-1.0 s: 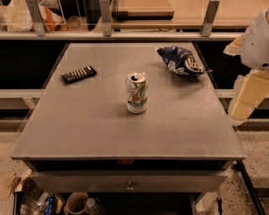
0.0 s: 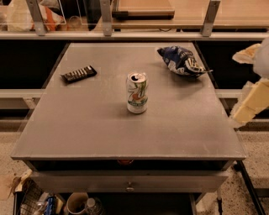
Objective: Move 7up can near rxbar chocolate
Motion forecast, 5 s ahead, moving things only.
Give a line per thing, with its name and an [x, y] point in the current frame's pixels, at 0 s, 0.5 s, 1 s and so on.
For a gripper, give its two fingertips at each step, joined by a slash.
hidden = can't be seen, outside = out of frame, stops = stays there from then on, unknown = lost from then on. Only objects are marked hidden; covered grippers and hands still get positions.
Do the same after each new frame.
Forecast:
robot gripper: [233, 124]/[235, 58] [225, 123]/[239, 65] [213, 118]/[231, 67] [211, 115]/[230, 64] [203, 114]/[219, 63] [183, 113]/[199, 60] [159, 111]/[182, 63] [139, 112]/[166, 67] [124, 114]/[154, 71] [119, 111]/[149, 70] [117, 104]/[140, 71]

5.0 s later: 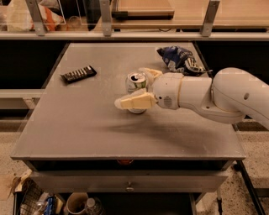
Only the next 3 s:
7up can: [137, 93] [132, 88] [125, 77] [114, 65] [100, 58] [91, 61] [87, 66]
robot gripper: [117, 104]/[140, 71] [113, 93]/[131, 68] [108, 76]/[124, 58] [96, 62]/[113, 47] [82, 53]/[100, 40] [73, 55]/[90, 44] [71, 61]/[87, 50]

